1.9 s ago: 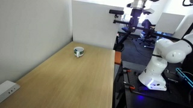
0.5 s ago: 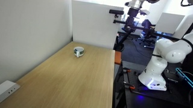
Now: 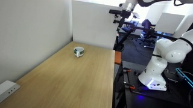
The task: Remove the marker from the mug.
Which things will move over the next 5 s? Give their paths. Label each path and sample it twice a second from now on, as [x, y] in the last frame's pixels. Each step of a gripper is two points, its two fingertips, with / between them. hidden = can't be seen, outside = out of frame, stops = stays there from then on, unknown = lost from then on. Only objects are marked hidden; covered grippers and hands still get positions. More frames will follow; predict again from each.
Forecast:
gripper: [118, 29]/[117, 31] [113, 30]/[111, 33] [107, 31]/[104, 33] [101, 30]/[99, 32] [96, 32]/[96, 33] [95, 33]/[96, 35] [94, 35]/[98, 39] [93, 36]/[98, 40] [91, 38]/[96, 41] [89, 37]/[95, 40] [89, 36]/[94, 40]

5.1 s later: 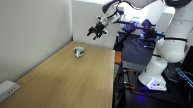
gripper: [88, 36]/[93, 40] [85, 37]/[91, 41] [84, 38]/[89, 41] [82, 38]/[86, 42] [82, 40]/[86, 43] [82, 41]/[86, 45] [82, 42]/[87, 45] [81, 42]/[86, 45] [81, 42]/[86, 46] [80, 43]/[84, 46] [79, 44]/[83, 47]

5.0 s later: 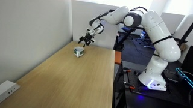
green marker: [78, 52] [78, 52] [78, 52] [78, 52] [78, 52] [78, 52] [78, 52] [78, 52] [78, 51] [78, 48] [78, 45]
gripper: [79, 44]/[83, 47] [78, 44]/[82, 48] [76, 46]/[81, 49] [76, 47]/[80, 50] [76, 47]/[79, 50] [76, 49]/[79, 51] [76, 50]/[78, 51] [76, 50]/[78, 51] [76, 51]/[77, 51] [76, 49]/[77, 50] [76, 45]/[77, 46]

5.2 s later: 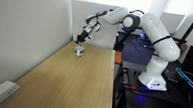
green marker: [78, 44] [78, 41] [79, 40] [79, 43] [82, 49] [85, 56] [86, 65] [86, 74] [87, 84] stops
gripper: [76, 43]/[77, 44] [77, 41]/[78, 41] [77, 39]/[78, 40] [78, 42]/[79, 43] [78, 49]/[80, 50] [83, 55]/[85, 56] [87, 62]/[90, 62] [83, 65]/[90, 65] [78, 60]/[90, 60] [70, 53]/[81, 54] [61, 46]/[69, 49]

